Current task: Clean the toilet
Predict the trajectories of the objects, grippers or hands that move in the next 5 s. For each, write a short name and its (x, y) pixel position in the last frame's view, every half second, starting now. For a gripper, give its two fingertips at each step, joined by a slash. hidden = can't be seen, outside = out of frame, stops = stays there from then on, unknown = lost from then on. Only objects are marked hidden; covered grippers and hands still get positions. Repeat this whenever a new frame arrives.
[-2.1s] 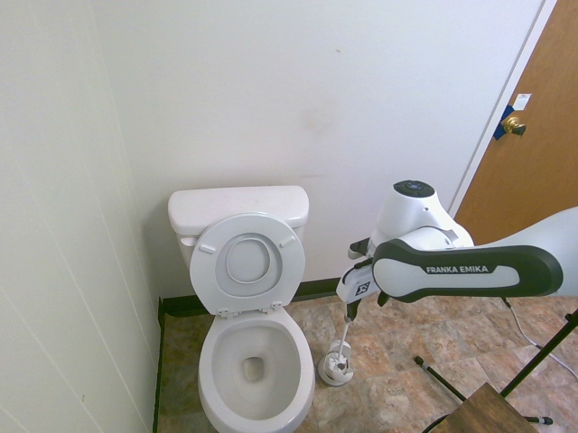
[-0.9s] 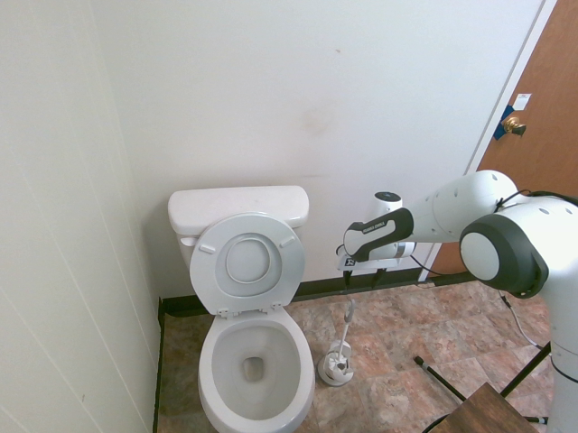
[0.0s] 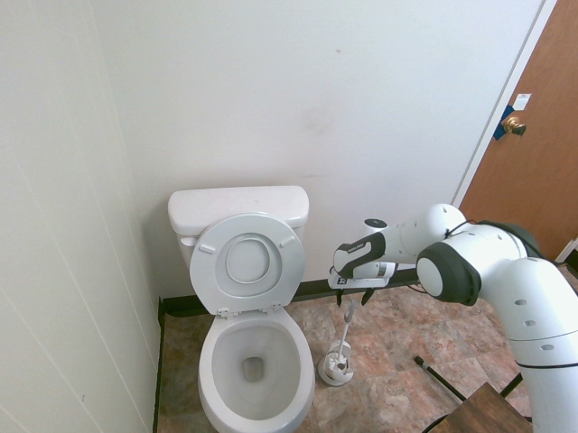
white toilet brush: (343, 341) (343, 341) (343, 341) (343, 341) (343, 341) (343, 341) (345, 341) (349, 346) (358, 342) (374, 326) (358, 320)
robot gripper: (340, 307)/(363, 305) (337, 311)/(360, 309) (338, 313)/(361, 312) (340, 315)/(363, 313) (342, 315)/(358, 314) (345, 315)/(354, 314) (349, 318)/(355, 317) (356, 329)/(361, 328) (367, 325)/(373, 324) (383, 307)/(390, 305) (368, 297)/(376, 295)

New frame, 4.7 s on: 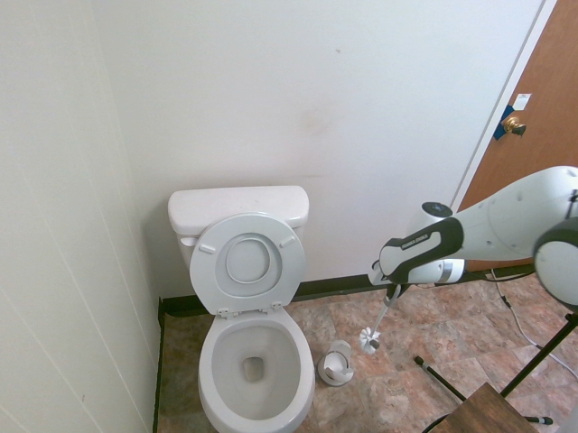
white toilet brush: (379, 320) (348, 320) (316, 321) (285, 326) (257, 329) (243, 330) (231, 336) (241, 341) (257, 349) (271, 352) (282, 335)
robot gripper: (388, 300)/(396, 299) (358, 296)/(366, 294) (327, 293)/(335, 291) (292, 301)/(299, 298) (260, 305)/(267, 302) (241, 307)/(247, 304) (225, 312)/(231, 309) (234, 318)/(241, 315) (250, 326)/(257, 324) (265, 328)/(272, 325) (277, 302)/(284, 300)

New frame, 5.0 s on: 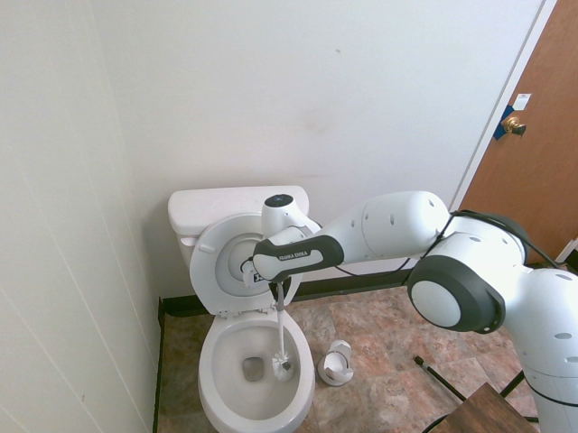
white toilet brush: (282, 335) (268, 323) (246, 322) (238, 316) (260, 291) (302, 276) (341, 294) (351, 303) (356, 310) (358, 319) (355, 328)
robot gripper: (277, 302)/(284, 300) (262, 289)/(268, 287) (240, 289)/(247, 287) (231, 281)/(238, 279) (255, 253)/(263, 252) (303, 236)/(312, 235) (352, 258)/(361, 256) (361, 271)/(369, 269) (364, 282)/(371, 281) (365, 291)/(372, 290) (361, 299)/(368, 298)

